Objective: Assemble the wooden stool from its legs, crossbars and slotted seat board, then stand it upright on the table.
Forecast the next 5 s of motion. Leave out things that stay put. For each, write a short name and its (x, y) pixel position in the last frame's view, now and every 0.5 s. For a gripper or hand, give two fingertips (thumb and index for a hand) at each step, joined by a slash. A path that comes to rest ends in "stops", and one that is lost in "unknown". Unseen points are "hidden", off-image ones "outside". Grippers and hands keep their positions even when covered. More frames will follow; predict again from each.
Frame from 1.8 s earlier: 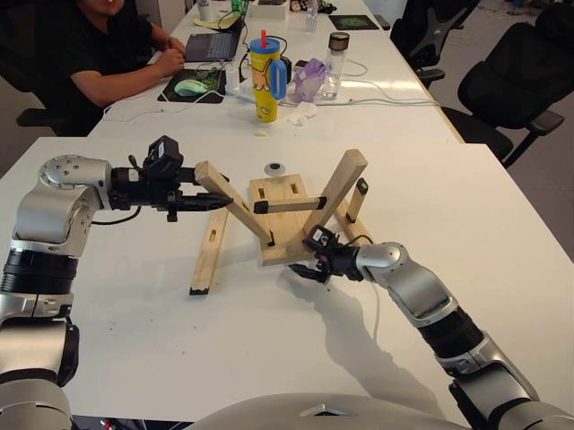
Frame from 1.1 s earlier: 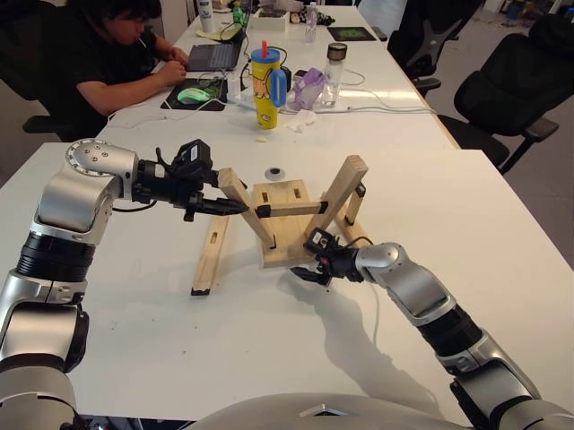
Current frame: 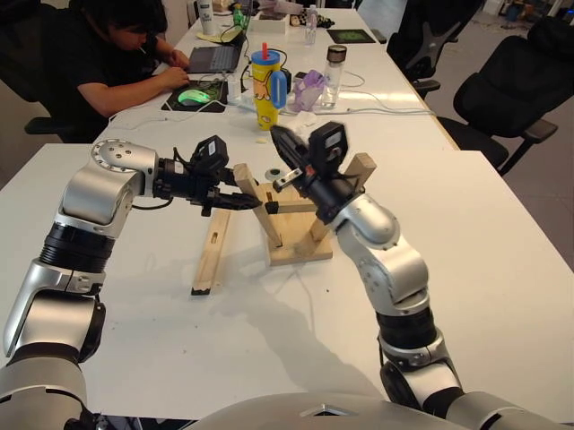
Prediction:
slotted wooden seat board: (294, 222) (295, 222) (296, 219) (291, 219) (291, 218) (290, 218) (290, 218) (290, 218) (276, 216) stops
slotted wooden leg: (258, 205) (260, 204) (261, 202) (257, 205) (256, 205) (256, 206) (256, 206) (256, 206) (228, 196) (221, 193) (220, 192)
wooden leg with crossbar: (333, 201) (335, 200) (336, 197) (334, 195) (332, 195) (331, 194) (330, 193) (331, 193) (308, 197) (302, 198) (298, 198)
left gripper: (263, 203)/(258, 183) (265, 202)/(260, 182) (266, 199)/(262, 179) (244, 212)/(232, 186) (265, 175)/(250, 158) (286, 138)/(267, 129) (286, 119)/(267, 118) (205, 173)/(196, 173) (208, 202)/(202, 202) (197, 180)/(191, 181) (180, 159)/(175, 160)
right gripper: (271, 128)/(276, 125) (281, 173)/(286, 171) (293, 235)/(299, 233) (289, 237)/(293, 235) (287, 235)/(291, 232) (284, 233)/(289, 230) (283, 233)/(287, 230) (285, 240)/(289, 237) (254, 237)/(258, 234) (313, 192)/(318, 190) (365, 164)/(370, 162)
hand on the left: (182, 73)/(189, 78) (184, 72)/(191, 77) (176, 67)/(183, 73) (169, 60)/(176, 65) stops
hand on the right: (178, 61)/(188, 67) (180, 59)/(190, 65) (171, 55)/(181, 61) (164, 48)/(174, 55) stops

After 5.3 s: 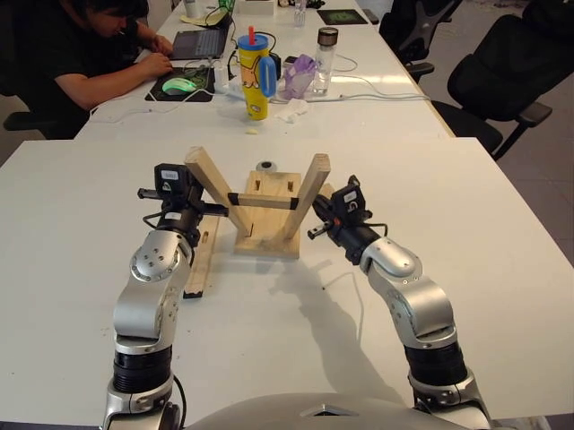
slotted wooden seat board: (271, 214) (271, 214) (254, 228) (252, 234) (253, 238) (267, 233) (273, 235) stops
slotted wooden leg: (218, 191) (218, 191) (188, 184) (183, 183) (200, 175) (290, 149) (314, 155) stops
wooden leg with crossbar: (294, 198) (294, 198) (240, 219) (221, 226) (210, 218) (232, 161) (252, 157) stops
wooden leg with crossbar: (350, 219) (350, 219) (350, 219) (350, 219) (350, 219) (350, 219) (350, 219) (350, 219) (350, 219) (354, 209) (377, 139)
slotted wooden leg: (205, 248) (205, 248) (189, 246) (182, 244) (177, 243) stops
left gripper: (197, 170)/(192, 170) (202, 228)/(199, 226) (215, 286)/(212, 281) (221, 289)/(217, 284) (227, 278)/(223, 273) (237, 223)/(234, 219) (237, 228)/(232, 223) (231, 254)/(222, 244) (238, 275)/(225, 259) (242, 254)/(230, 236) (255, 201)/(241, 185)
right gripper: (313, 199)/(317, 194) (314, 188)/(319, 184) (257, 209)/(260, 203) (279, 220)/(282, 214) (290, 235)/(293, 230) (261, 262)/(265, 257) (279, 250)/(287, 241) (332, 236)/(351, 221) (346, 244)/(370, 229) (348, 232)/(368, 222) (357, 178)/(379, 173)

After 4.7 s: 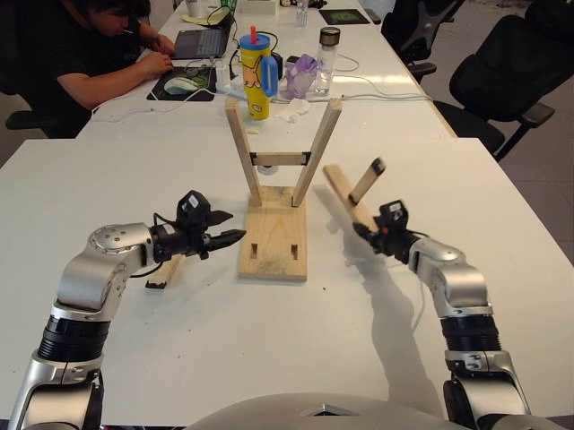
slotted wooden seat board: (274, 233) (274, 233) (274, 233) (274, 233) (277, 230) (281, 227) stops
wooden leg with crossbar: (357, 199) (391, 99) (335, 145) (312, 186) (278, 183) (245, 180) (221, 180) (235, 192) (250, 203) (262, 214) (274, 215)
left gripper: (247, 232)/(233, 215) (261, 181)/(246, 166) (269, 140)/(264, 133) (274, 151)/(267, 148) (244, 156)/(239, 151) (215, 161)/(210, 154) (196, 168)/(192, 158) (218, 184)/(213, 170) (239, 201)/(234, 182) (242, 233)/(230, 212) (190, 247)/(159, 227)
right gripper: (352, 224)/(373, 217) (360, 148)/(383, 144) (327, 208)/(343, 194) (317, 245)/(326, 226) (316, 252)/(325, 229) (315, 259)/(323, 232) (313, 264)/(320, 235) (302, 262)/(310, 238) (292, 261)/(300, 241) (285, 262)/(295, 246) (291, 262)/(301, 247)

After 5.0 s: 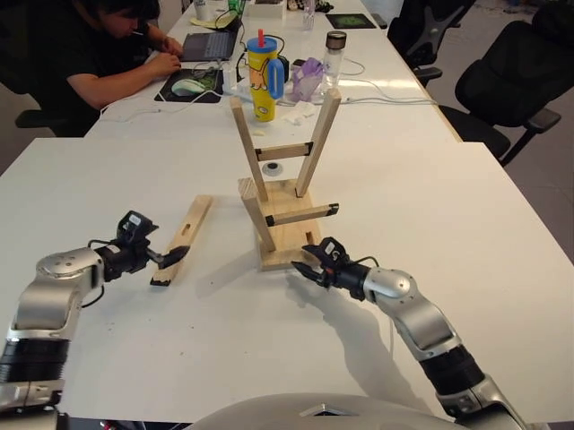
slotted wooden seat board: (284, 225) (284, 225) (283, 225) (266, 227) stops
wooden leg with crossbar: (259, 150) (253, 149) (252, 149) (246, 149) stops
wooden leg with crossbar: (274, 215) (268, 215) (265, 215) (225, 212) stops
slotted wooden leg: (182, 240) (178, 241) (178, 241) (178, 235) hidden (387, 81) (382, 145) (377, 209) (365, 218) (341, 207) (329, 207)
left gripper: (190, 247)/(159, 227) (187, 263)/(152, 251) (190, 262)/(161, 248) (183, 250)/(162, 245) (109, 0)/(90, 0) (323, 168)/(297, 145) (323, 213)/(303, 188) (324, 257)/(309, 230) (309, 288)/(292, 256) (297, 278)/(276, 251) (288, 279)/(267, 254)
right gripper: (291, 262)/(301, 247) (325, 255)/(337, 243) (309, 269)/(320, 255) (284, 279)/(293, 263) (318, 246)/(331, 235) (365, 199)/(374, 195) (395, 190)/(388, 185) (425, 182)/(402, 175) (390, 195)/(385, 185) (354, 192)/(356, 177) (338, 193)/(341, 176)
hand on the left: (174, 58)/(181, 64) (167, 57)/(173, 63) (166, 58)/(173, 64) (165, 58)/(172, 64) (164, 56)/(171, 62) stops

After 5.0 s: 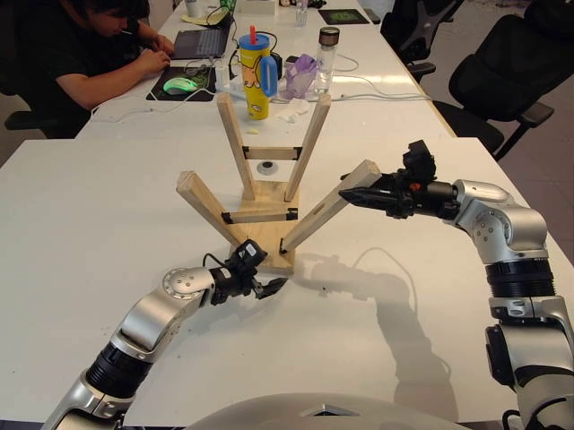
wooden leg with crossbar: (225, 212) (225, 212) (225, 212) (219, 212) (218, 212) (219, 208) (219, 204) (218, 203) (217, 203) (218, 203) (222, 201)
slotted wooden leg: (329, 207) (319, 204) (306, 209) (300, 209) (299, 211) (298, 206) (298, 202) stops
left gripper: (288, 279)/(267, 254) (287, 279)/(267, 254) (291, 278)/(270, 254) (288, 273)/(266, 250) (262, 168)/(223, 128) (259, 197)/(222, 163) (255, 225)/(220, 198) (259, 243)/(237, 230) (262, 248)/(250, 241) (265, 248)/(253, 240) (268, 244)/(256, 236)
right gripper: (338, 193)/(341, 176) (320, 194)/(324, 176) (300, 207)/(303, 185) (292, 208)/(295, 185) (291, 210)/(295, 186) (291, 208)/(295, 184) (290, 207)/(296, 182) (311, 198)/(321, 178) (309, 151)/(322, 138) (255, 126)/(269, 117) (295, 3)/(305, 0)

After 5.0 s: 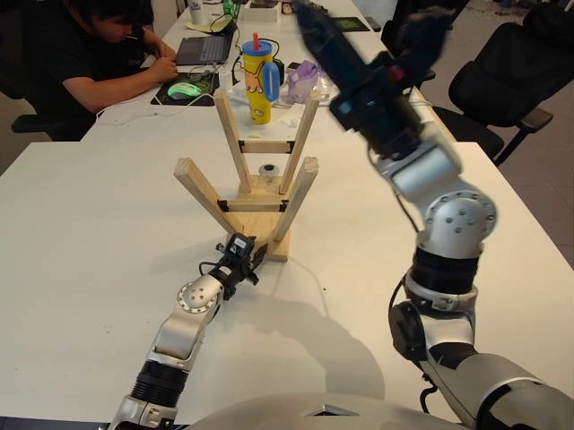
slotted wooden seat board: (262, 218) (264, 216) (263, 214) (262, 213) (262, 211) (262, 211) (269, 218) (277, 226) (285, 232) stops
slotted wooden leg: (300, 142) (302, 141) (300, 138) (297, 136) (295, 133) (294, 133) (302, 141) (313, 150) (323, 157) (331, 159) (328, 160)
wooden leg with crossbar: (242, 142) (245, 142) (242, 141) (239, 139) (236, 137) (234, 137) (233, 148) (233, 161) (235, 172) (242, 172) (239, 172)
wooden leg with crossbar: (222, 201) (226, 198) (226, 197) (226, 196) (226, 194) (226, 194) (230, 201) (234, 209) (239, 216) stops
slotted wooden leg: (296, 199) (299, 196) (299, 194) (299, 192) (300, 190) (300, 189) (316, 194) (337, 200) (354, 206) (360, 208) (355, 211)
left gripper: (268, 244)/(256, 236) (271, 240)/(258, 235) (247, 222)/(236, 219) (222, 204)/(215, 202) (198, 186)/(193, 186) (218, 252)/(214, 249) (220, 258)/(217, 254) (218, 248)/(215, 244) (219, 242)/(215, 237) (228, 250)/(223, 245) (235, 252)/(231, 245)
right gripper: (295, 3)/(305, 0) (322, 61)/(329, 58) (316, 105)/(323, 102) (309, 149)/(316, 145) (303, 193)/(309, 189) (311, 167)/(317, 161) (322, 191)/(327, 186) (334, 228)/(339, 223) (344, 254)/(349, 251) (349, 240)/(353, 237) (345, 243)/(350, 239)

